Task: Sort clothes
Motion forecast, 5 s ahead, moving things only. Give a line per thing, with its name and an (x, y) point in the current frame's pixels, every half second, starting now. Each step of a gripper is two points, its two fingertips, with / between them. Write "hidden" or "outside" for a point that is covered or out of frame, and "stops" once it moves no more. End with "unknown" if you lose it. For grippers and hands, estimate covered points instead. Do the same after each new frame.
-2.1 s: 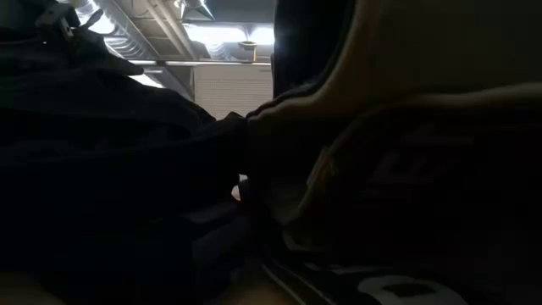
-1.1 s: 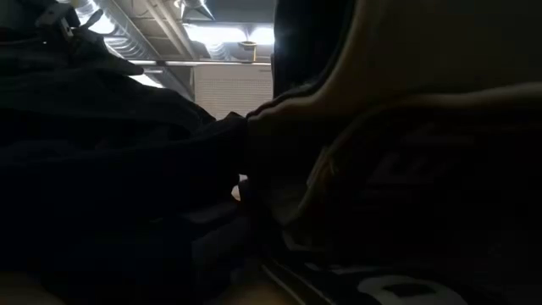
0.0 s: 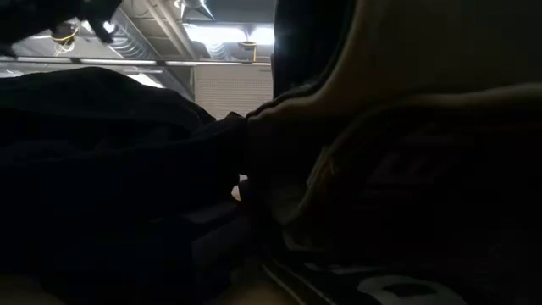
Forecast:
robot's right gripper: (439, 46)/(419, 72) (445, 12)/(423, 45) outside outside outside (399, 29)/(391, 32) outside outside outside outside outside

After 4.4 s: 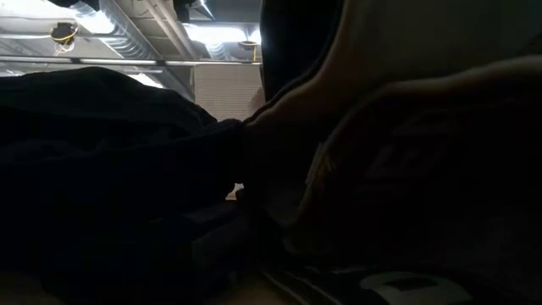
robot's right gripper: outside outside outside outside (367, 26)/(359, 27) (360, 79)/(355, 71) (348, 43)/(348, 42) outside outside outside (309, 6)/(310, 6)

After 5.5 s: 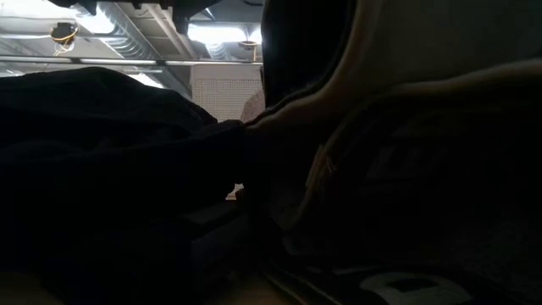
navy blue garment: (106, 182) (106, 182) (106, 182) (106, 182) (107, 186) (116, 197) (113, 197) (171, 111) (246, 4) (258, 38) (250, 61)
robot's left gripper: outside (229, 1)/outside outside (232, 17)/outside (173, 124)/(136, 114) (137, 253)/(93, 262) (128, 236)/(126, 237) outside outside outside (261, 28)/(266, 25)
robot's right gripper: (324, 76)/(325, 76) outside/(337, 10) outside outside outside outside outside outside outside outside outside

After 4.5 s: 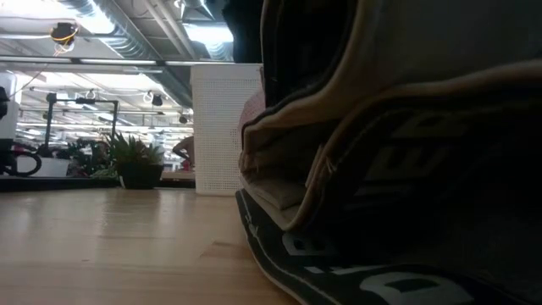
navy blue garment: (258, 38) (250, 61) hidden hidden hidden hidden hidden hidden hidden hidden hidden
robot's left gripper: outside (261, 28)/(266, 25) (254, 23)/(261, 16) (261, 7)/outside outside outside outside outside outside stops
robot's right gripper: outside outside outside outside (507, 42)/(501, 52) (533, 90)/(526, 89) (527, 111)/(519, 111) (488, 83)/(487, 83) outside outside outside

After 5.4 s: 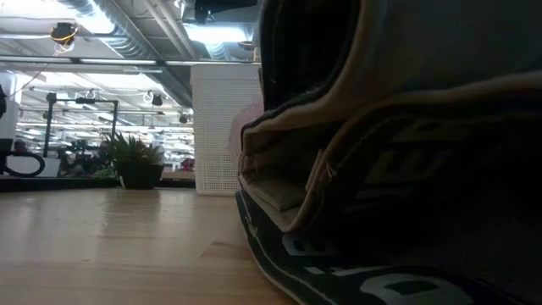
beige trousers with lettered waistband: (400, 156) (400, 156) (400, 156) (400, 156) (400, 156) (405, 152) (410, 139) (367, 88) (403, 53) (405, 23) (349, 28)
robot's right gripper: outside outside outside outside outside (538, 138)/(465, 137) (483, 147)/(477, 146) outside outside outside outside

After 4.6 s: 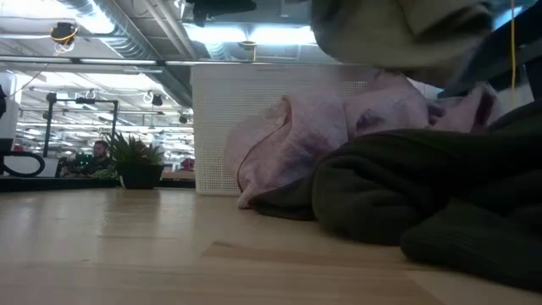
beige trousers with lettered waistband: (402, 17) (336, 30) (300, 47) (303, 70) (300, 97) stops
pink shirt: (340, 140) (340, 140) (340, 140) (340, 140) (340, 140) (340, 140) (340, 140) (326, 140) (314, 140) (309, 140) (309, 140)
dark green sweater: (436, 197) (436, 197) (436, 197) (436, 197) (436, 197) (436, 197) (436, 197) (431, 191) (424, 187) (417, 178) (411, 152)
robot's right gripper: outside outside outside (310, 16)/(316, 17) outside outside (504, 61)/(458, 76) (481, 201)/(441, 188) (407, 229)/(394, 221) (391, 199)/(389, 198) (354, 10)/(353, 11)

